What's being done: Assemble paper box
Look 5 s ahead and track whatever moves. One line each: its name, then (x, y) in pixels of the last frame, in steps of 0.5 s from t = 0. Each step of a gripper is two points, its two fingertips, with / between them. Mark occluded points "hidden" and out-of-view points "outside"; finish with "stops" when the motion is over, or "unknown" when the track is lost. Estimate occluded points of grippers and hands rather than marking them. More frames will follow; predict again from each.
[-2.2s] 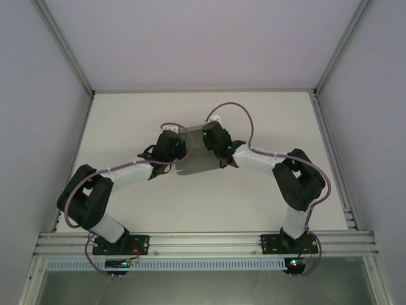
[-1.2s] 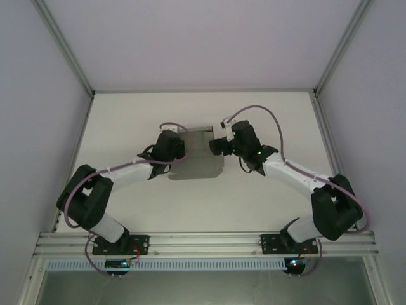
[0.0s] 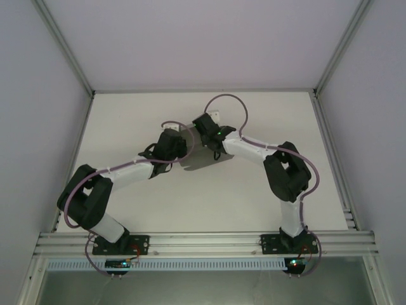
grey cardboard box: (203, 145) (204, 147) (205, 146) (205, 144) (205, 146) (202, 149) (198, 159) (196, 186) (200, 171) stops
robot's left gripper: (180, 140)/(181, 140) (182, 141)/(183, 141) (181, 141)/(182, 141) (183, 137)/(184, 137) (185, 139)/(185, 139) (184, 140)/(184, 140) (188, 140)/(188, 141) (194, 168)/(195, 168) (197, 157)/(197, 158) (197, 146)/(200, 159) (200, 126)/(207, 148)
robot's right gripper: (214, 130)/(215, 130) (215, 133)/(217, 132) (213, 131)/(216, 131) (218, 125)/(218, 125) (217, 131)/(221, 130) (206, 137)/(223, 129) (229, 131)/(251, 126) (247, 148)/(270, 146) (251, 147)/(274, 146) stops

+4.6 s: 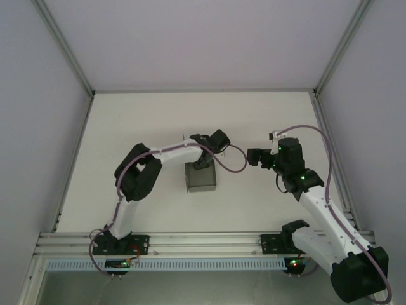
grey cardboard box: (200, 170) (200, 171) (199, 167) (196, 160) (194, 153) (196, 150) (200, 148) (205, 147) stops
robot's left gripper: (198, 145)/(201, 160) (198, 122)/(206, 144) (135, 127)/(159, 128) (128, 155)/(150, 150) (128, 155)/(150, 150) (131, 155)/(152, 148) (137, 154)/(158, 149) (164, 135)/(183, 140) (180, 129)/(190, 138) (182, 135)/(186, 139) (183, 136)/(183, 136)
robot's right gripper: (252, 148)/(274, 147) (252, 149)/(274, 148) (210, 158)/(223, 141) (195, 159)/(200, 146) (203, 152)/(206, 149) (220, 156)/(224, 155) (220, 162)/(224, 161) (219, 137)/(241, 129) (215, 129)/(225, 114) (221, 133)/(224, 123) (222, 130)/(222, 129)

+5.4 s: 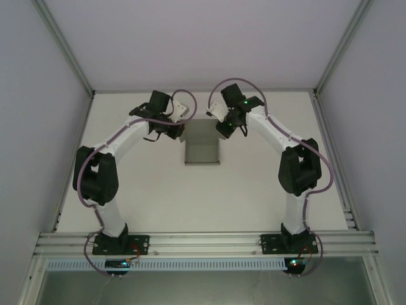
grey cardboard box: (202, 141) (202, 137) (202, 134) (202, 134) (200, 138) (198, 143) (196, 146) (196, 148) (195, 150) stops
robot's left gripper: (183, 129)/(183, 129) (185, 128)/(185, 128) (187, 121)/(187, 121) (188, 122)/(188, 122) (189, 130)/(189, 130) (187, 138)/(196, 139) (171, 132)/(192, 132) (169, 142)/(185, 137) (175, 147)/(187, 143) (179, 149)/(185, 146) (178, 148)/(181, 146)
robot's right gripper: (220, 127)/(220, 126) (217, 123)/(217, 122) (215, 120)/(215, 120) (215, 120)/(215, 120) (216, 127)/(216, 127) (214, 132)/(214, 132) (211, 138)/(212, 138) (209, 146)/(212, 145) (212, 154)/(222, 152) (222, 159)/(244, 156) (218, 145)/(235, 147)

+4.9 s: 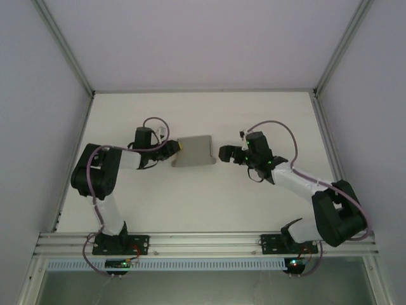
grey cardboard box: (193, 151) (192, 151) (192, 151) (195, 147) (218, 139) (230, 139) (229, 139) (228, 140) (219, 148) (209, 155) (204, 159)
robot's left gripper: (178, 148)/(182, 146) (176, 148)/(179, 146) (177, 148)/(179, 146) (174, 143)/(183, 138) (189, 129)/(207, 144) (206, 141)/(216, 162) (208, 135)/(216, 153) (210, 139)/(214, 148) (208, 143)/(210, 151) (195, 154)/(197, 163) (189, 160)/(192, 167)
robot's right gripper: (221, 149)/(239, 150) (205, 138)/(219, 144) (197, 141)/(203, 146) (202, 137)/(206, 141) (227, 130)/(232, 134) (242, 130)/(245, 137) (237, 133)/(241, 141) (235, 133)/(239, 143) (237, 123)/(246, 139) (242, 118)/(262, 120) (237, 130)/(256, 121)

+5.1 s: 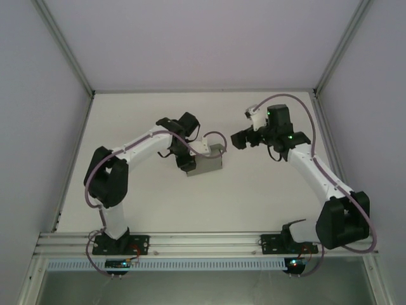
robot's left gripper: (190, 159)/(192, 167) (191, 158)/(193, 166) (191, 158)/(193, 166) (190, 157)/(192, 165) (190, 157)/(192, 165) (193, 149)/(198, 165) (180, 141)/(192, 161) (175, 149)/(183, 155) (177, 155)/(179, 157) (181, 157)/(181, 157) (182, 156)/(182, 156)
robot's right gripper: (233, 134)/(251, 124) (222, 146)/(230, 140) (219, 145)/(221, 144) (218, 145)/(218, 145) (218, 145)/(218, 145) (216, 149)/(216, 149) stops

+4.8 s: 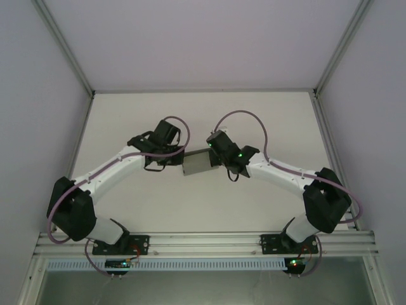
robot's left gripper: (182, 157)/(182, 157) (182, 155)/(182, 155) (182, 155)/(182, 155) (182, 157)/(182, 157) (183, 158)/(183, 158) (185, 158)/(185, 158) (179, 158)/(189, 157) (173, 149)/(187, 146) (182, 155)/(188, 153) (183, 156)/(187, 154) (182, 153)/(191, 151)
robot's right gripper: (216, 150)/(216, 150) (216, 150)/(216, 150) (216, 151)/(216, 151) (216, 152)/(216, 152) (209, 156)/(219, 152) (213, 146)/(224, 144) (216, 148)/(223, 148) (214, 149)/(221, 148) (213, 151)/(220, 149) (213, 152)/(219, 150) (210, 149)/(222, 145)

